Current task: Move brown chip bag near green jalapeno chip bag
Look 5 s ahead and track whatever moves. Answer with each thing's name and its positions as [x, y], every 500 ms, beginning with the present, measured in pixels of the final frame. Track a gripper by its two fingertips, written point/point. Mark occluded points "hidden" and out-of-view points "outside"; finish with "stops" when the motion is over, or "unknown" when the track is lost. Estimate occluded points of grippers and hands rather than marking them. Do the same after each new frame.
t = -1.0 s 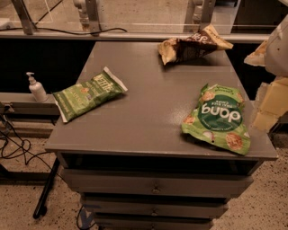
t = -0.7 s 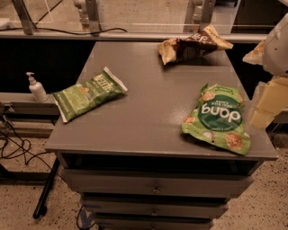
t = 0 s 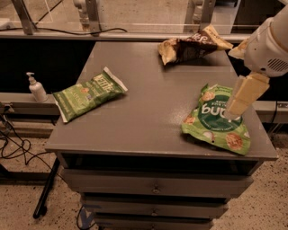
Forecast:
brown chip bag: [192, 46] [192, 46] [192, 46] [192, 46] [192, 46] [192, 46] [192, 46] [192, 47] [192, 48] [185, 45] [172, 41]
robot gripper: [228, 117]/[229, 53] [219, 108]/[223, 47] [211, 100]/[218, 40] [199, 81]/[212, 22] [191, 69]/[206, 14] [186, 63]/[200, 14] [184, 63]/[195, 22] [183, 60]/[191, 30] [184, 51]/[188, 40] [178, 41]/[183, 32] [165, 36]/[169, 27]

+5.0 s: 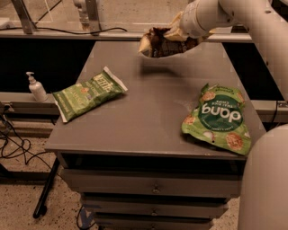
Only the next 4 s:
brown chip bag: [172, 41] [154, 40] [140, 40] [129, 40] [122, 43] [122, 47] [126, 60] [128, 62] [128, 62]
robot gripper: [165, 36]/[169, 27] [147, 34]/[151, 25] [134, 34]/[138, 25] [123, 34]/[127, 26] [117, 38]/[122, 30] [114, 40]/[120, 29] [111, 46]/[118, 29] [111, 58]/[125, 15] [121, 57]/[138, 3]

